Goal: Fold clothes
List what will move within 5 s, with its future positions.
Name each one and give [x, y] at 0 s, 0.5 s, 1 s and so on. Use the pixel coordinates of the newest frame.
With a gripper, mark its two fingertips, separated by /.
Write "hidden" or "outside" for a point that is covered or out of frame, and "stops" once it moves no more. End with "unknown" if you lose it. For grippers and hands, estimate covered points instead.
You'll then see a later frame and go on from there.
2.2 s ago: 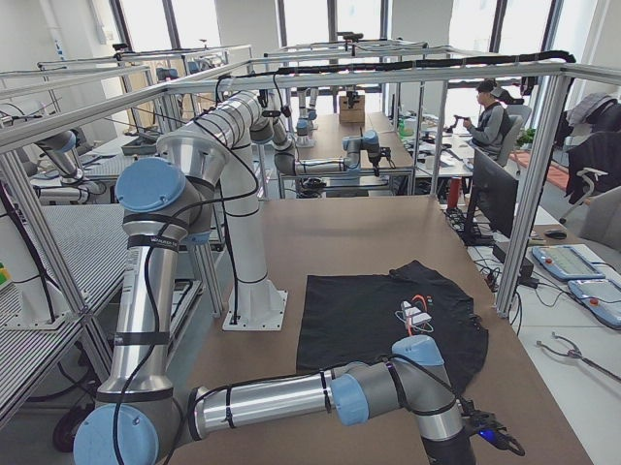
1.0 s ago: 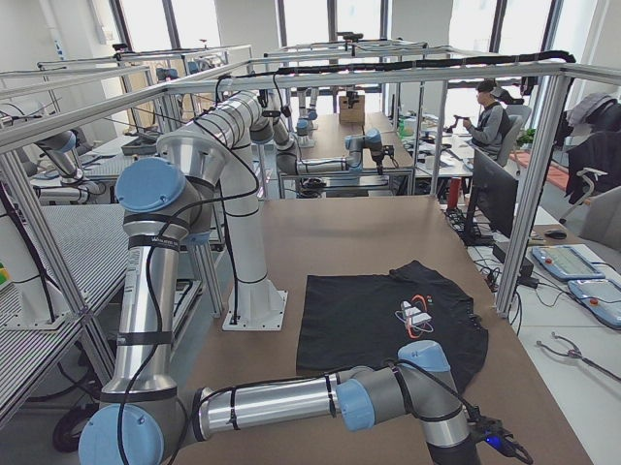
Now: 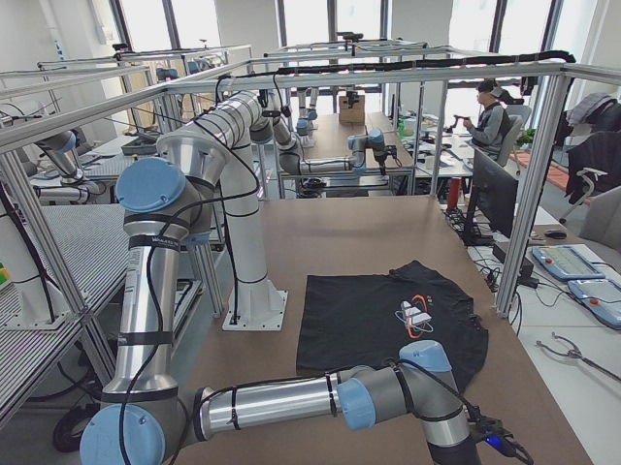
left gripper: [381, 175]/[385, 175] [389, 185]/[393, 184] [397, 194]/[401, 193] [405, 203]/[409, 202] [409, 228]/[412, 226] [413, 255]/[415, 252] [413, 260]/[415, 258] [415, 265]/[417, 263] [418, 269]/[420, 268] [420, 273]/[422, 272] [422, 279]/[424, 279]
right gripper: outside outside outside [485, 460]/[483, 451] [472, 437]/[471, 429] [457, 411]/[456, 404] stops

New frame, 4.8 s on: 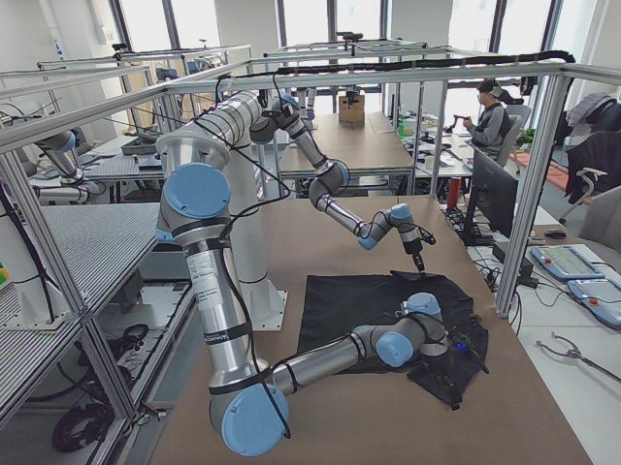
left gripper: [422, 275]/[424, 275] [421, 284]/[423, 284] [420, 291]/[422, 291] stops
right gripper: [456, 410]/[455, 402] [455, 409]/[454, 401] [455, 407]/[454, 400] [456, 405]/[454, 398] [454, 405]/[452, 398] [451, 406]/[450, 400] [451, 405]/[450, 401] [452, 404]/[451, 401] [453, 398]/[452, 396] [455, 390]/[454, 388] [453, 375]/[452, 373]

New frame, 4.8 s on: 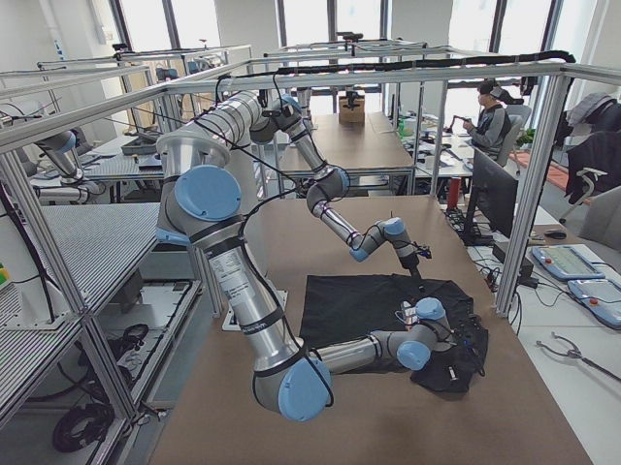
left gripper: [423, 294]/[424, 290] [426, 291]/[427, 287] [428, 288]/[429, 284] [429, 284]/[430, 280] [428, 280]/[429, 276] [416, 276]/[417, 272] [389, 273]/[391, 270] [356, 271]/[358, 268] [322, 272]/[324, 269] [316, 274]/[318, 272] [311, 277]/[312, 275]
right gripper: [456, 386]/[455, 384] [449, 361]/[448, 359] [442, 337]/[441, 335] [438, 321]/[437, 318] [440, 320]/[439, 315] [425, 324]/[424, 318] [389, 335]/[388, 329] [351, 347]/[351, 341] [315, 359]/[316, 353] [313, 360]/[313, 354] [310, 362]/[311, 356]

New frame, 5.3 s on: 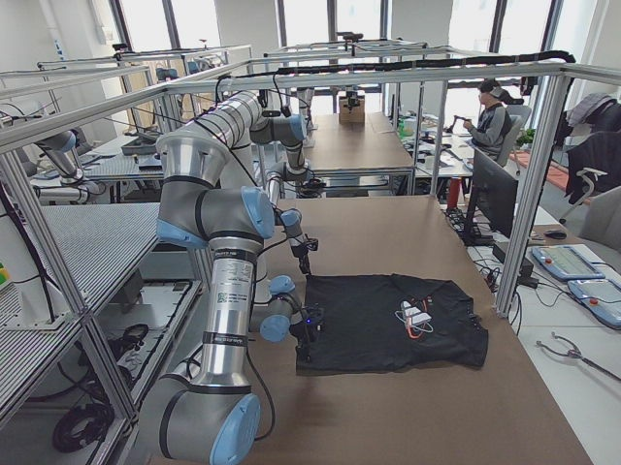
black printed t-shirt: [389, 323] [389, 323] [389, 323] [389, 323] [389, 323] [390, 322] [391, 320] [391, 319] [371, 316] [351, 314] [344, 314]
left gripper: [308, 279]/[310, 276] [307, 278]/[309, 276] [307, 278]/[309, 277] [307, 277]/[309, 277] [307, 277]/[309, 277] [312, 269]/[314, 269] [320, 258]/[322, 258] [326, 247]/[328, 247] [310, 239]/[312, 239] [294, 231]/[296, 231] [296, 227]/[298, 227]
right gripper: [309, 363]/[310, 357] [305, 365]/[306, 359] [301, 367]/[303, 361] [298, 369]/[299, 364] [296, 369]/[297, 366] [301, 359]/[302, 357] [311, 344]/[312, 342] [318, 329]/[319, 327] [300, 322]/[301, 320] [281, 314]/[282, 312] [283, 312]/[284, 310]

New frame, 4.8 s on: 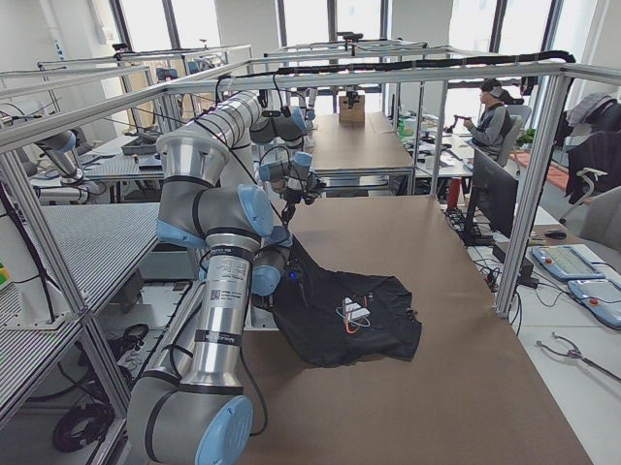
black printed t-shirt: [340, 313] [349, 314] [358, 316] [365, 317] stops
left gripper: [284, 227]/[286, 227] [312, 229]/[314, 229] [340, 230]/[341, 230] [362, 236]/[364, 236] [375, 250]/[377, 250] [385, 261]/[387, 261] [386, 263]/[387, 261] [370, 263]/[372, 260] [352, 263]/[353, 260] [344, 265]/[346, 263] [337, 268]/[339, 266]
right gripper: [271, 310]/[272, 308] [300, 314]/[301, 312] [329, 318]/[330, 316] [353, 326]/[354, 324] [369, 339]/[369, 337] [382, 351]/[382, 348] [386, 355]/[385, 351] [386, 355]/[385, 349] stops

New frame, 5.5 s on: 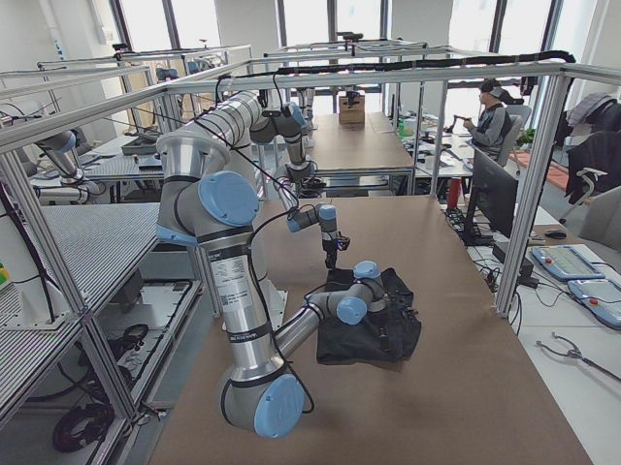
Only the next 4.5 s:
black printed t-shirt: [368, 316] [368, 316] [375, 314] [387, 310] [399, 307] [406, 305] stops
left gripper: [330, 270]/[332, 269] [334, 266]/[336, 266] [353, 265]/[355, 265] [384, 266]/[386, 266] [415, 268]/[417, 268] [433, 266]/[434, 266] [436, 262]/[434, 260] stops
right gripper: [386, 353]/[385, 346] [386, 353]/[385, 346] [386, 353]/[385, 346] [387, 354]/[386, 347] [387, 354]/[386, 347] [381, 351]/[380, 345] [369, 344]/[366, 339] [359, 339]/[355, 335] stops

